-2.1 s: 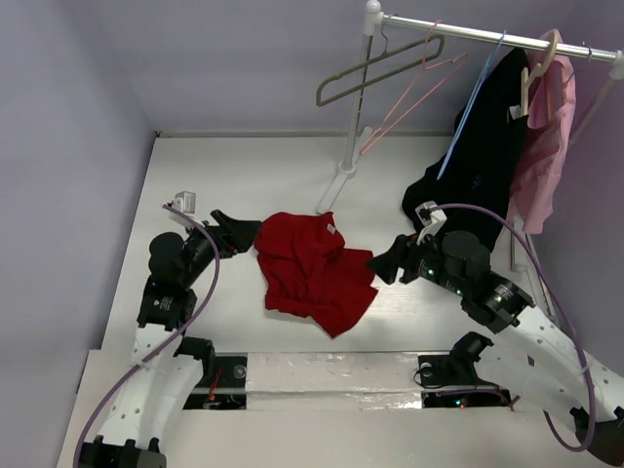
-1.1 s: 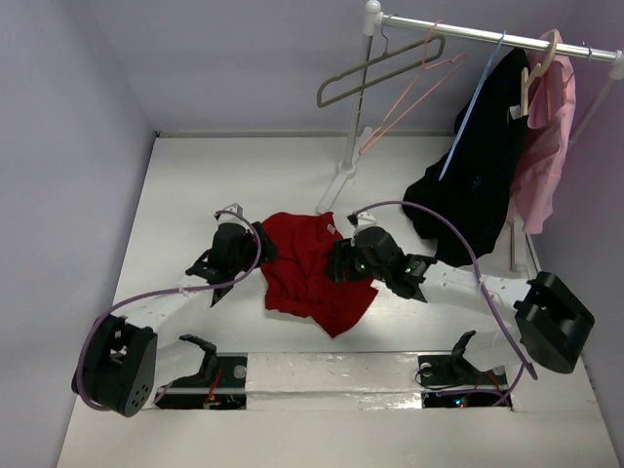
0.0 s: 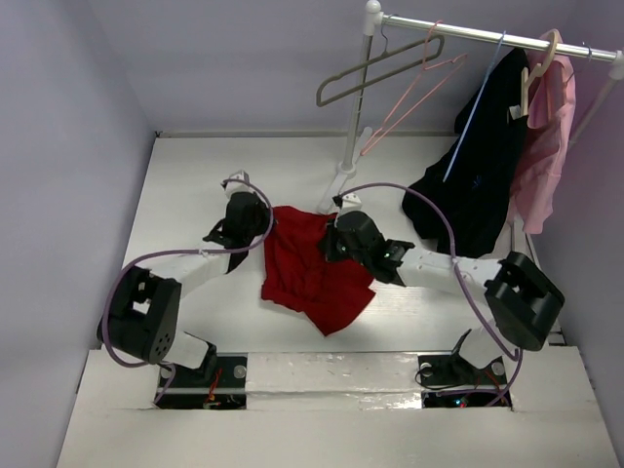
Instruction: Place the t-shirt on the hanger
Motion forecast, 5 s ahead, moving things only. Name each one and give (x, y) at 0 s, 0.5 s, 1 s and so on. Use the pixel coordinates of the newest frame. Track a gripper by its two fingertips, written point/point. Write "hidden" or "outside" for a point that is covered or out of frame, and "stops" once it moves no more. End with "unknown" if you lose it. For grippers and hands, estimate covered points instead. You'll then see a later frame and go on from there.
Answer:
red t-shirt: (313, 269) (276, 170) (277, 255) (277, 255) (277, 255) (277, 255) (276, 255) (275, 254) (274, 252) (273, 251) (270, 250)
robot's left gripper: (271, 212)/(271, 212) (236, 117)/(236, 117) (238, 259)/(255, 251) (299, 251)/(305, 251) (342, 273)/(345, 275) (332, 277)/(339, 283) (333, 270)/(343, 277) (332, 265)/(335, 266) (336, 264)/(338, 265) (325, 252)/(325, 252) (317, 250)/(317, 250)
robot's right gripper: (320, 241)/(320, 241) (325, 221)/(325, 221) (348, 324)/(363, 317) (361, 286)/(369, 285) (366, 290)/(373, 290) (357, 285)/(360, 285) (358, 266)/(358, 266) (362, 266)/(362, 266) (357, 257)/(357, 257) (351, 245)/(351, 245) (329, 244)/(350, 233)

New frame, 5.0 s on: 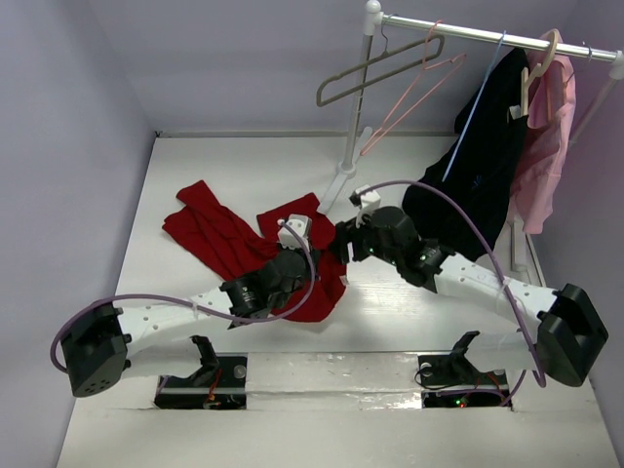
red t-shirt: (270, 250) (266, 245) (255, 232) (253, 243) (259, 251) (260, 250) (261, 250) stops
blue wire hanger: (472, 107) (472, 107) (472, 107) (472, 107) (472, 107) (472, 107) (472, 108) (473, 108) (472, 110) (470, 133) (449, 197)
robot's left gripper: (317, 250)/(317, 250) (318, 245)/(318, 245) (255, 196)/(255, 196) (297, 223)/(297, 223) (330, 237)/(330, 237) (346, 238)/(346, 238) (352, 235)/(352, 235) (355, 236)/(355, 236) (353, 235)/(353, 235) (348, 230)/(348, 230) (341, 221)/(341, 221)
robot's right gripper: (329, 244)/(350, 234) (327, 270)/(345, 261) (277, 183)/(277, 183) (336, 249)/(336, 249) (359, 253)/(379, 247) (423, 157)/(423, 157) (467, 100)/(490, 106) (475, 104)/(479, 105) (480, 102)/(480, 102) (471, 130)/(471, 130) (450, 199)/(450, 199)

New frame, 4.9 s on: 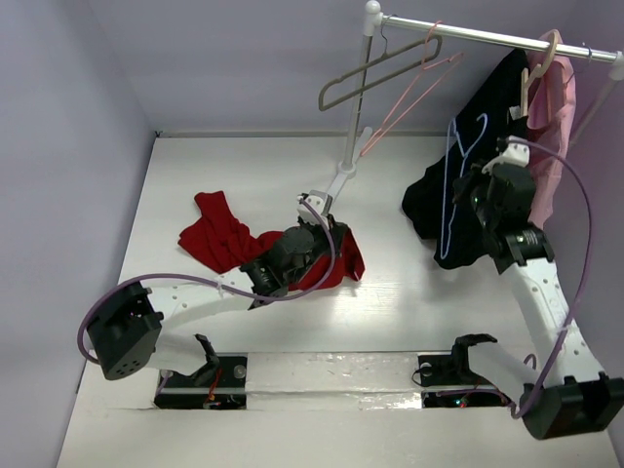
red t-shirt: (264, 249) (271, 247) (273, 245) (274, 245) (271, 241) (270, 238) (282, 228) (291, 226) stops
blue wire hanger: (458, 185) (410, 245) (402, 276) (395, 272) (379, 262) (368, 248) (352, 227) (347, 218) stops
robot's left gripper: (343, 224)/(343, 224) (324, 205)/(324, 205) (322, 199)/(322, 199) (329, 203)/(329, 203) (336, 210)/(336, 210) (333, 211)/(333, 211) (350, 227)/(350, 227) (322, 205)/(347, 208) (321, 166)/(345, 163) (333, 185)/(352, 181) (336, 184)/(355, 180)
robot's right gripper: (459, 180)/(459, 180) (418, 245)/(418, 245) (411, 275)/(411, 275) (403, 271)/(403, 271) (379, 269)/(379, 269) (377, 244)/(377, 244) (353, 222)/(353, 222) (358, 227)/(358, 227) (367, 229)/(367, 229) (362, 230)/(362, 230) (356, 231)/(356, 231)

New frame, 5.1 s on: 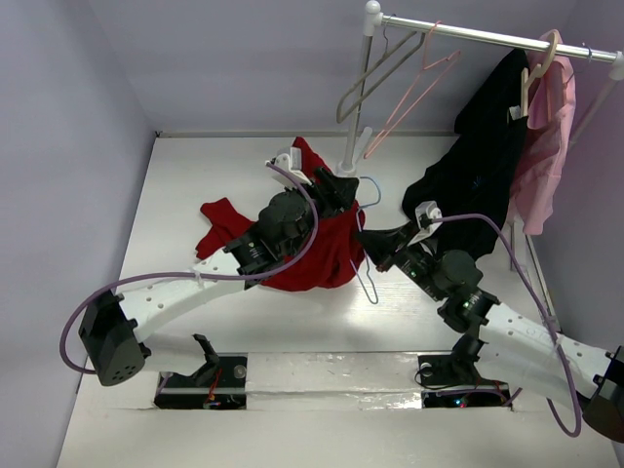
red t-shirt: (292, 230) (289, 227) (285, 220) (285, 217) (286, 218) (286, 218) (285, 215) (285, 206) (285, 211) (292, 209) (294, 210)
blue wire hanger: (344, 218) (341, 205) (325, 203) (316, 203) (318, 205) (318, 204) (316, 201) (303, 197) (300, 198) (316, 191) (327, 187)
robot's left gripper: (339, 183)/(353, 180) (344, 189)/(344, 189) (323, 186)/(323, 186) (318, 189)/(319, 189) (320, 192)/(320, 192) (320, 192)/(320, 192) (320, 186)/(320, 186) (307, 184)/(307, 184) (304, 184)/(304, 184) (320, 170)/(320, 170) (325, 154)/(325, 154)
robot's right gripper: (355, 230)/(355, 230) (339, 231)/(339, 231) (351, 250)/(364, 239) (350, 252)/(366, 240) (336, 264)/(345, 247) (336, 253)/(336, 252) (335, 262)/(343, 247) (327, 260)/(333, 240) (327, 259)/(327, 255) (318, 286)/(318, 286) (325, 278)/(325, 278)

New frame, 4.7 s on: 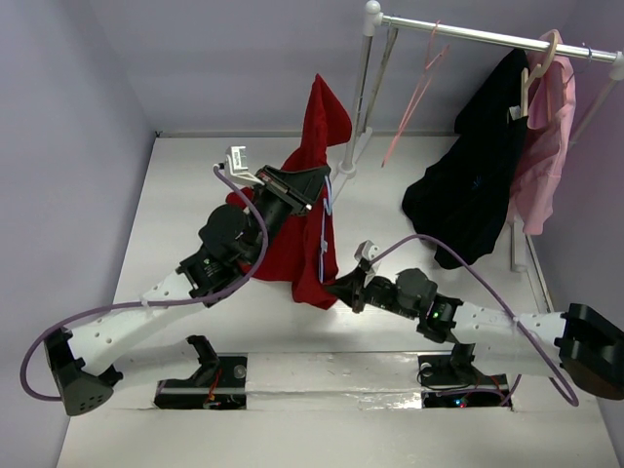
red t-shirt: (295, 209) (293, 210) (290, 211) (290, 212) (292, 216) (291, 220) (291, 222) (294, 227) (302, 237) (310, 249) (320, 262)
blue wire hanger: (323, 187) (329, 186) (329, 187) (331, 189) (330, 196) (327, 202) (327, 206) (331, 213) (340, 226) (351, 241) (363, 255)
robot's left gripper: (326, 166)/(326, 166) (332, 155)/(332, 155) (333, 153)/(333, 153) (335, 159)/(335, 159) (330, 170)/(330, 170) (327, 181)/(327, 181) (326, 185)/(326, 185) (328, 190)/(328, 190) (319, 196)/(326, 189) (293, 165)/(311, 157) (306, 176)/(313, 175)
robot's right gripper: (324, 284)/(324, 284) (326, 282)/(326, 282) (323, 280)/(323, 280) (325, 289)/(325, 289) (322, 295)/(327, 292) (327, 286)/(337, 280) (326, 277)/(335, 271) (325, 240)/(332, 237) (331, 240)/(332, 239) (356, 273)/(357, 272) (369, 285)/(370, 284)

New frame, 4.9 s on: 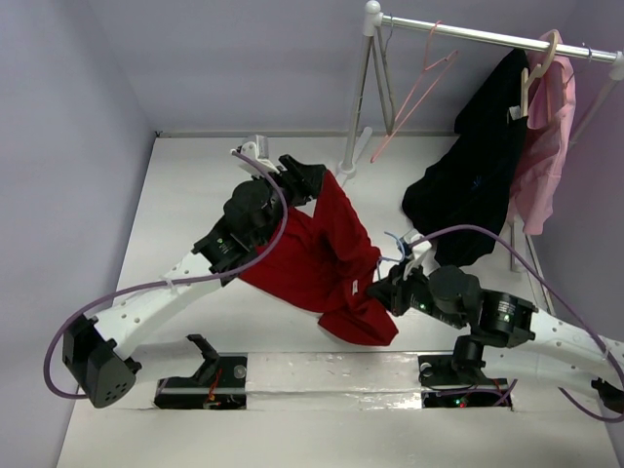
red t-shirt: (318, 261) (325, 265) (328, 267) (324, 266) (320, 265) (326, 279) (332, 284) (333, 282) (328, 275) (322, 269) (321, 265)
blue wire hanger: (362, 254) (368, 256) (372, 258) (374, 261) (375, 263) (366, 269) (363, 269) (363, 263) (362, 254) (359, 243) (354, 240)
robot's left gripper: (306, 169)/(319, 166) (312, 193)/(324, 194) (330, 195)/(330, 195) (316, 184)/(316, 184) (267, 168)/(267, 168) (251, 198)/(261, 196) (327, 239)/(340, 244) (347, 234)/(359, 233) (357, 223)/(366, 220) (362, 216)/(362, 216) (355, 211)/(355, 211)
robot's right gripper: (367, 284)/(368, 283) (373, 287)/(374, 286) (375, 288)/(376, 287) (376, 291)/(377, 290) (378, 298)/(379, 297) (371, 282)/(372, 281) (371, 269)/(372, 268) (367, 267)/(368, 266) (364, 269)/(365, 268) (355, 272)/(373, 261) (361, 270)/(378, 259)

